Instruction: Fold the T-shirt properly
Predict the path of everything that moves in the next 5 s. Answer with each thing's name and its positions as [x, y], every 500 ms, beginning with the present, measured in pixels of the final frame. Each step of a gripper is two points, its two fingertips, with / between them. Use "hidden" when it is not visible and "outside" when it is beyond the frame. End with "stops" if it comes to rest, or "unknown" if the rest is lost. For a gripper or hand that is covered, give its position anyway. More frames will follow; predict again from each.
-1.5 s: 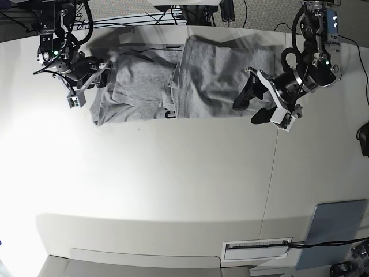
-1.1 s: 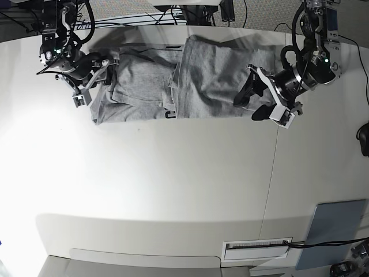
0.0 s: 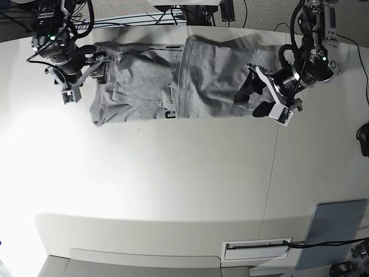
grey T-shirt with black lettering: [183, 81] [183, 81] [183, 81] [183, 81] [183, 81] [182, 81] [154, 81] [168, 83] [210, 83] [213, 83] [207, 85]
robot's left gripper: [253, 116]/[237, 105] [253, 116]/[237, 105] [253, 116]/[237, 105] [253, 116]/[237, 104] [253, 115]/[237, 104] [253, 115]/[237, 104] [255, 106]/[238, 95] [256, 106]/[239, 95] [260, 90]/[244, 81] [258, 89]/[243, 80] [234, 91]/[219, 81]
robot's right gripper: [107, 75]/[86, 79] [110, 80]/[93, 80] [121, 80]/[106, 80] [130, 80]/[115, 79] [125, 79]/[117, 79] [117, 81]/[115, 81] [86, 84]/[84, 84] [128, 92]/[125, 92] [203, 86]/[201, 87] [225, 86]/[222, 88] [225, 86]/[223, 87]

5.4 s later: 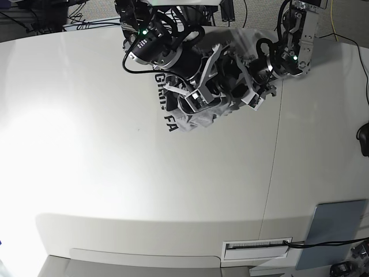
robot's left gripper: [231, 96]/[216, 85] [231, 96]/[216, 85] [235, 100]/[220, 89] [270, 121]/[254, 113] [247, 120]/[231, 105] [206, 109]/[191, 91] [202, 95]/[201, 93] [243, 73]/[242, 72] [269, 51]/[267, 50] [272, 114]/[259, 106] [248, 133]/[236, 128]
robot's right gripper: [230, 81]/[228, 83] [246, 69]/[232, 80] [248, 67]/[236, 81] [184, 97]/[169, 106] [108, 89]/[92, 93] [108, 86]/[93, 89] stops

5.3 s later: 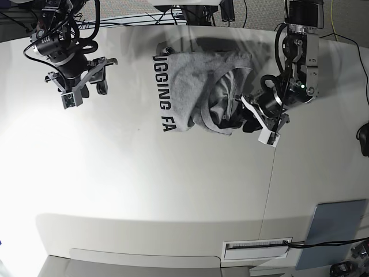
grey T-shirt with black lettering: [201, 91] [210, 92] [221, 92] [221, 92] [221, 91] [221, 91] [229, 84] [231, 81] [231, 81] [224, 89] [215, 104]
robot's left gripper: [244, 132]/[232, 128] [257, 131]/[256, 131] [275, 122]/[264, 120] [259, 95]/[258, 95] [257, 65]/[257, 65] [260, 68]/[260, 68] [267, 98]/[267, 98] [278, 113]/[278, 112] [278, 64]/[278, 63] [257, 94]/[256, 93] [238, 136]/[238, 136]
robot's right gripper: [108, 86]/[93, 90] [108, 86]/[93, 90] [108, 86]/[93, 90] [120, 112]/[116, 113] [171, 143]/[170, 143] [188, 136]/[188, 136] [172, 109]/[172, 109] [171, 91]/[171, 92] [164, 102]/[164, 103] [164, 90]/[163, 91] [168, 82]/[168, 82]

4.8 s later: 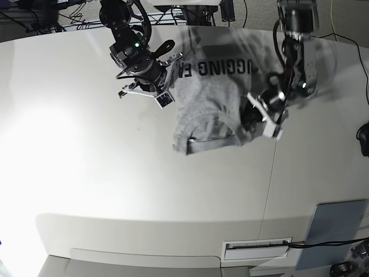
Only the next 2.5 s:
robot's left gripper: [243, 123]/[243, 123] [251, 149]/[251, 149] [289, 106]/[288, 106] [306, 35]/[305, 35] outside outside
robot's right gripper: [165, 87]/[164, 87] [157, 85]/[157, 85] [123, 77]/[122, 77] [98, 26]/[98, 27] outside outside

